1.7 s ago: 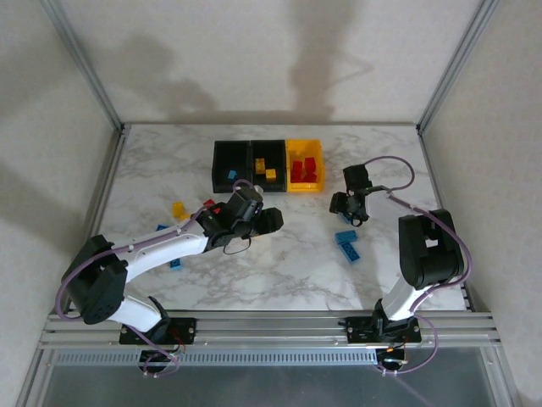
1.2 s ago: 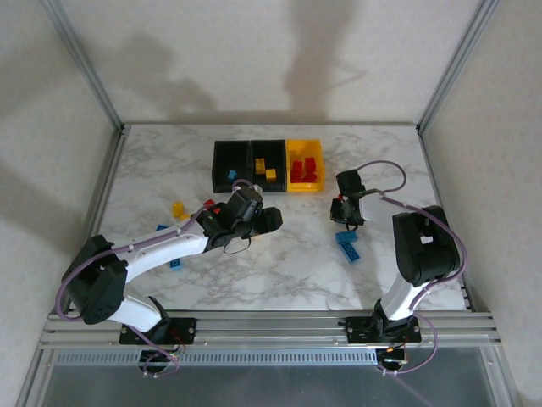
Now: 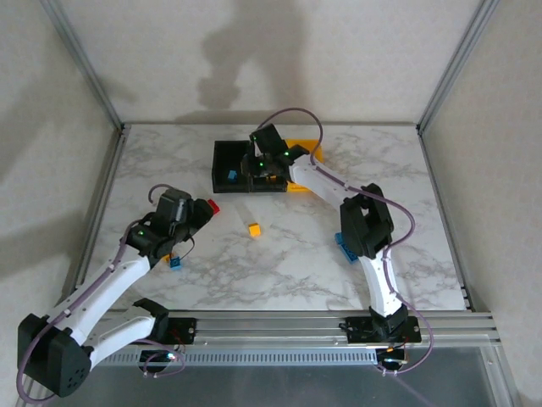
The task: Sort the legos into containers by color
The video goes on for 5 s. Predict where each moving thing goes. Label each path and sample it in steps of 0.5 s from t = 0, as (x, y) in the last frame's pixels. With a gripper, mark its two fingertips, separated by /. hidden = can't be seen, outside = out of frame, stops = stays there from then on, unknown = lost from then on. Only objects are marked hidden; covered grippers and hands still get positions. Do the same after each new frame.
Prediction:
blue rectangular lego brick: (349, 251) (349, 251) (349, 251) (349, 251) (349, 251) (349, 251) (346, 253) (338, 258) (319, 236) hidden (233, 174)
robot's left gripper: (193, 220)/(206, 208) (194, 220)/(207, 208) (195, 222)/(208, 210) (223, 222)/(236, 214) (252, 229)/(267, 225) (269, 237)/(284, 236) (270, 236)/(285, 234) (271, 235)/(286, 233) (260, 227)/(274, 224) (212, 228)/(225, 218) (204, 231)/(218, 220)
robot's right gripper: (247, 168)/(255, 168) (227, 163)/(235, 163) (226, 165)/(237, 164) (257, 172)/(273, 171) (313, 208)/(332, 210) (339, 237)/(362, 246) (335, 242)/(355, 250) (332, 251)/(342, 254) (316, 230)/(322, 231) (264, 187)/(271, 187) (229, 165)/(235, 165)

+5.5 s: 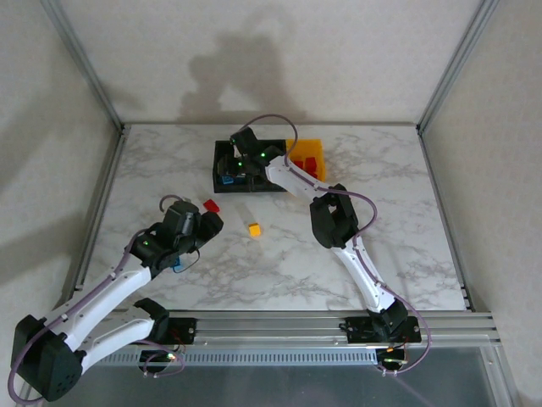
blue rectangular lego brick: hidden hidden (346, 237) (346, 237) (346, 237) (341, 238) (340, 233) (295, 189) (271, 185) (247, 181) (238, 179)
robot's left gripper: (204, 232)/(217, 221) (204, 232)/(218, 221) (220, 228)/(235, 220) (254, 229)/(270, 225) (264, 230)/(281, 228) (263, 229)/(280, 227) (256, 225)/(273, 222) (212, 218)/(227, 208) (194, 224)/(208, 212) stops
robot's right gripper: (223, 170)/(233, 171) (227, 167)/(239, 167) (262, 183)/(279, 183) (329, 209)/(350, 219) (345, 223)/(363, 238) (341, 231)/(351, 239) (341, 226)/(347, 232) (295, 181)/(302, 185) (248, 162)/(255, 166) (234, 160)/(245, 164) (239, 162)/(251, 166)

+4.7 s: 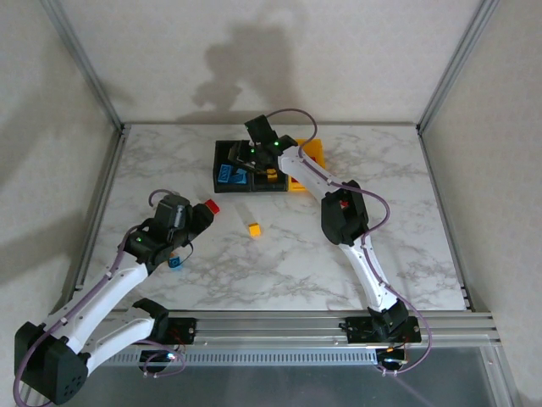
red lego brick: (211, 206) (211, 206) (211, 206) (212, 206) (213, 207) hidden hidden hidden hidden (310, 172) (310, 172)
robot's left gripper: (193, 224)/(207, 213) (190, 228)/(205, 216) (193, 221)/(208, 210) (200, 211)/(216, 201) (206, 211)/(217, 205) (223, 205)/(230, 202) (273, 174)/(281, 171) (304, 170)/(311, 168) (304, 172)/(317, 168) (286, 174)/(301, 171) (213, 207)/(231, 200)
robot's right gripper: (233, 158)/(244, 163) (247, 163)/(259, 166) (273, 204)/(285, 205) (285, 217)/(296, 217) (289, 216)/(301, 215) (301, 214)/(313, 215) (323, 215)/(336, 220) (329, 220)/(342, 226) (331, 222)/(344, 227) (322, 222)/(335, 225) (286, 225)/(298, 223)

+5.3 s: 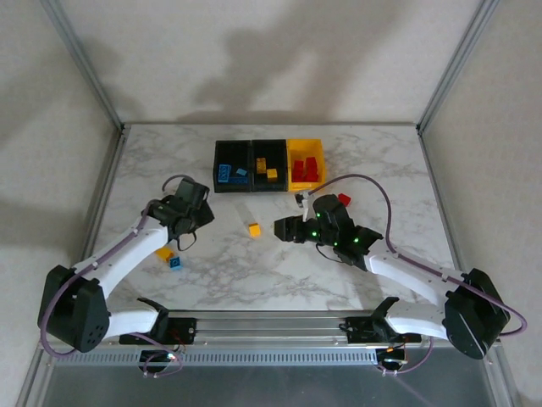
yellow lego brick: hidden hidden (186, 222) (187, 223) hidden hidden hidden hidden hidden (271, 160) (271, 160)
robot's left gripper: (185, 222)/(204, 213) (175, 229)/(193, 220) (177, 222)/(193, 213) (182, 222)/(195, 216) (190, 218)/(198, 214) (219, 197)/(227, 194) (258, 176)/(266, 173) (267, 162)/(275, 160) (262, 162)/(276, 158) (252, 169)/(268, 165) (246, 221)/(264, 217)
robot's right gripper: (274, 225)/(286, 223) (273, 224)/(285, 222) (273, 224)/(285, 222) (274, 226)/(286, 224) (276, 226)/(287, 224) (286, 220)/(298, 219) (297, 221)/(309, 221) (304, 221)/(316, 221) (305, 221)/(317, 222) (300, 223)/(313, 224) (296, 224)/(310, 223)

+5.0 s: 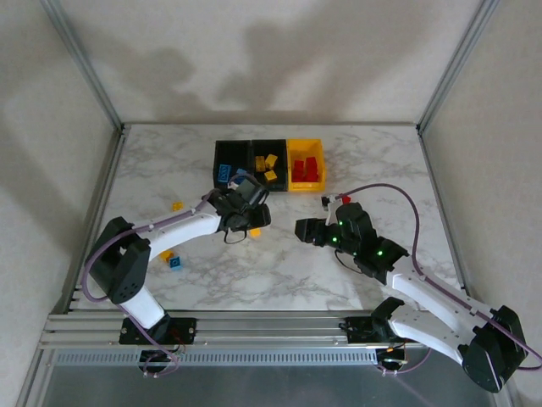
yellow lego brick: (254, 229) (254, 229) hidden hidden hidden (274, 170) stops
robot's left gripper: (246, 221)/(264, 217) (248, 229)/(266, 224) (250, 229)/(258, 227) (257, 210)/(265, 208) (266, 170)/(274, 168) (268, 165)/(277, 163) (265, 168)/(278, 164) (220, 176)/(237, 170) (168, 211)/(187, 199) (166, 214)/(183, 202) (174, 212)/(184, 205)
robot's right gripper: (296, 224)/(310, 223) (295, 231)/(309, 231) (296, 229)/(310, 229) (297, 229)/(311, 230) (300, 225)/(314, 226) (302, 224)/(316, 225) (302, 224)/(316, 225) (286, 221)/(300, 219) (247, 226)/(260, 220) stops

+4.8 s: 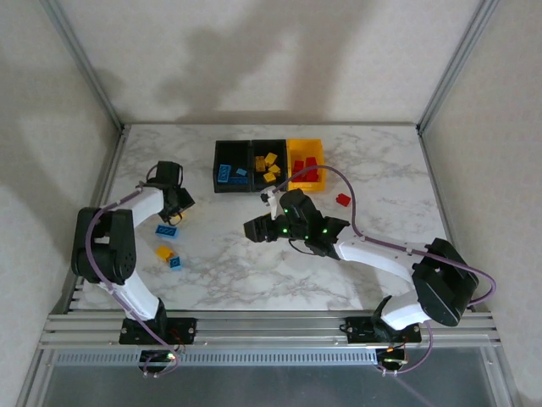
yellow lego brick: (178, 210) (179, 211) hidden hidden hidden hidden (267, 170) stops
robot's left gripper: (171, 213)/(185, 203) (175, 212)/(183, 207) (198, 198)/(206, 195) (250, 168)/(258, 165) (265, 165)/(273, 162) (261, 163)/(275, 159) (231, 171)/(249, 166) (173, 220)/(194, 207) (157, 255)/(175, 237) (155, 263)/(169, 248) (155, 261)/(163, 252)
robot's right gripper: (244, 227)/(257, 222) (246, 226)/(258, 221) (263, 211)/(277, 208) (284, 211)/(298, 210) (291, 212)/(305, 211) (292, 212)/(306, 212) (288, 213)/(302, 213) (258, 227)/(272, 221) stops

